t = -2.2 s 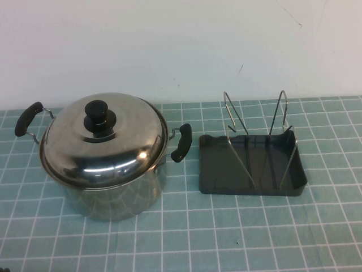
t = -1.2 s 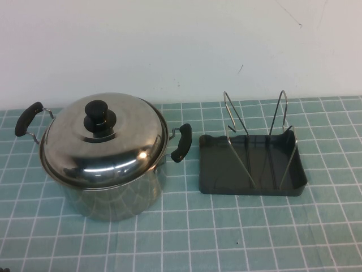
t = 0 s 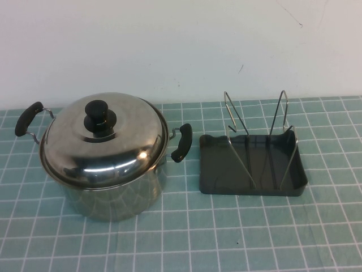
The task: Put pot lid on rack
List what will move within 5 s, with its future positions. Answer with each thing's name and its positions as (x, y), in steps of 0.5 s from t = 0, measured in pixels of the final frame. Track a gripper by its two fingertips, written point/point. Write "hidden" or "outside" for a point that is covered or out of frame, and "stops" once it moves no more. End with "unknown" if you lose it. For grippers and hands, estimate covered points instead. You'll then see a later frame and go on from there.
steel pot lid with black knob: (103, 140) (103, 140) (103, 140) (103, 140) (105, 125) (140, 90) (225, 76) (294, 83) (321, 81) (340, 87) (301, 85)
robot's left gripper: outside outside (42, 98)/(43, 98) (81, 97)/(118, 108) (92, 101)/(110, 106) (84, 17)/(104, 23) (196, 2)/(218, 15) (246, 4)/(271, 21) (258, 20)/(282, 37) (237, 10)/(287, 39) (172, 77)/(177, 79)
robot's right gripper: outside outside outside outside outside outside outside outside outside outside (337, 11)/(337, 11)

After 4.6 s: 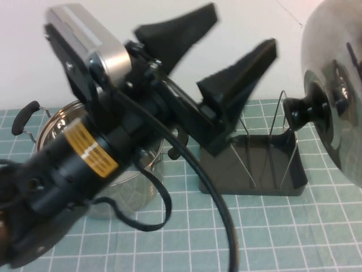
steel pot lid with black knob: (344, 88) (290, 84) (248, 101) (251, 107) (253, 111) (255, 114) stops
robot's left gripper: (213, 4)/(268, 32) (164, 101)/(166, 101) (148, 143)/(148, 143) (146, 151)/(146, 151) (132, 166)/(132, 166) (25, 160)/(25, 161) outside outside (23, 245)/(23, 245) (24, 245)/(25, 245) (1, 267)/(1, 267)
robot's right gripper: outside (302, 4)/(303, 5) (238, 71)/(238, 71) (239, 81)/(241, 82) (270, 62)/(287, 65) (307, 17)/(308, 15) outside outside outside outside outside

